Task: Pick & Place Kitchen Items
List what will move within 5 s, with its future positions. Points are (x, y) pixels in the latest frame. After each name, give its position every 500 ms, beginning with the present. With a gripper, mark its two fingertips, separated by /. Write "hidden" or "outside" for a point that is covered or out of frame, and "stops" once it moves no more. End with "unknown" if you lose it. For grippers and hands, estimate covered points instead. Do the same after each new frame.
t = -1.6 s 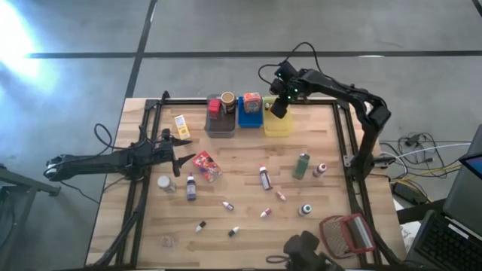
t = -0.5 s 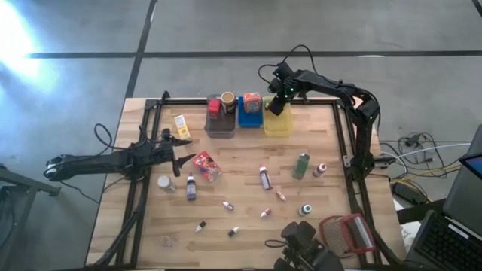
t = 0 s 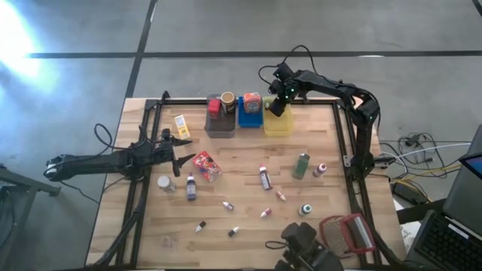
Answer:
robot's right gripper: (275, 106)/(277, 103) (275, 99)/(278, 95) (279, 94)/(281, 91) (283, 102)/(284, 99) (286, 123)/(287, 120) (285, 143)/(286, 140) (286, 171)/(287, 166) (284, 192)/(286, 186) (282, 195)/(284, 191) (277, 199)/(279, 195) (278, 202)/(281, 197)

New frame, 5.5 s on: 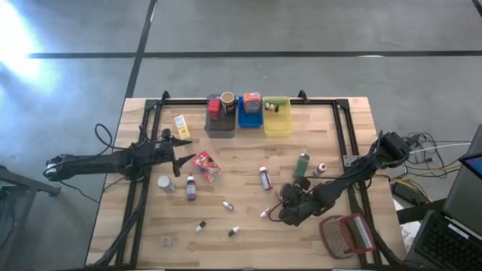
small pink dropper bottle: (281, 196) (280, 196) (279, 196) hidden hidden hidden hidden hidden (267, 161) (273, 162) (273, 160)
robot's right gripper: (280, 199)/(282, 195) (279, 199)/(282, 194) (279, 197)/(280, 194) (282, 193)/(283, 190) (284, 175)/(285, 172) (285, 159)/(285, 157) (283, 161)/(283, 159) (287, 156)/(286, 154) (300, 152)/(299, 149) (303, 152)/(302, 149) (303, 149)/(302, 146)

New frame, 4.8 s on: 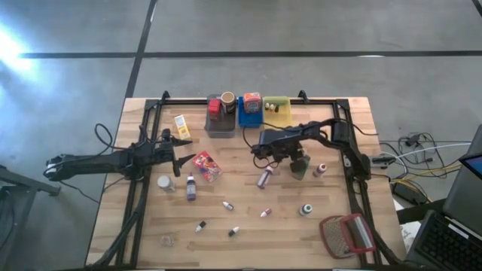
small pink dropper bottle: (274, 162) (272, 158) (271, 154) (269, 151) (268, 145) (280, 135) (294, 143) (297, 146) stops
robot's right gripper: (303, 151)/(302, 148) (304, 147)/(303, 144) (301, 147)/(300, 143) (303, 148)/(301, 142) (293, 139)/(292, 132) (288, 127)/(289, 122) (289, 125)/(290, 123) (313, 130)/(313, 128) (327, 138)/(327, 136) (332, 143)/(332, 138) (331, 144)/(332, 137)

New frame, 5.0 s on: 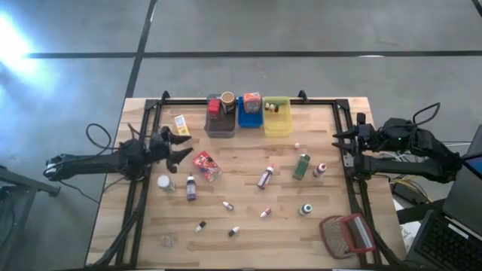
robot's left gripper: (193, 139)/(196, 149) (174, 115)/(182, 118) (177, 113)/(187, 115) (180, 110)/(190, 110) (175, 111)/(184, 109) (171, 111)/(180, 109) (170, 114)/(182, 111) (173, 118)/(185, 116) (172, 119)/(184, 116) (175, 123)/(186, 120) (177, 123)/(185, 121)

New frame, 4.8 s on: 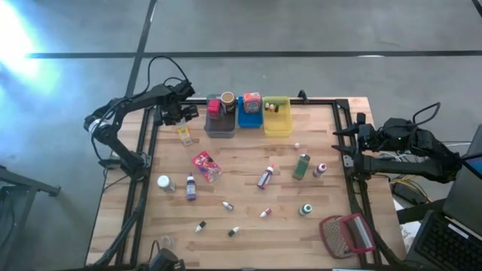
yellow carton: (183, 130) (182, 123) (182, 117) (209, 104) (240, 108) (248, 108) stops
robot's left gripper: (176, 123)/(185, 121) (178, 122)/(185, 120) (177, 108)/(183, 108) (207, 92)/(211, 95) (241, 99)/(243, 106) (252, 97)/(253, 103) (252, 96)/(253, 102) (253, 99)/(254, 105) stops

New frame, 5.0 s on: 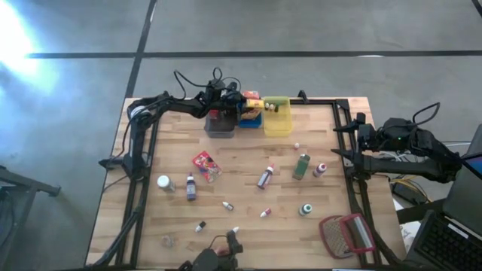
robot's left gripper: (252, 101)/(253, 107) (252, 94)/(254, 104) (248, 76)/(250, 88) (233, 71)/(235, 85) (219, 95)/(219, 109) (216, 121)/(215, 135) (201, 143)/(202, 156) (168, 151)/(172, 162) (159, 161)/(163, 171) (157, 166)/(160, 176) (162, 172)/(165, 182)

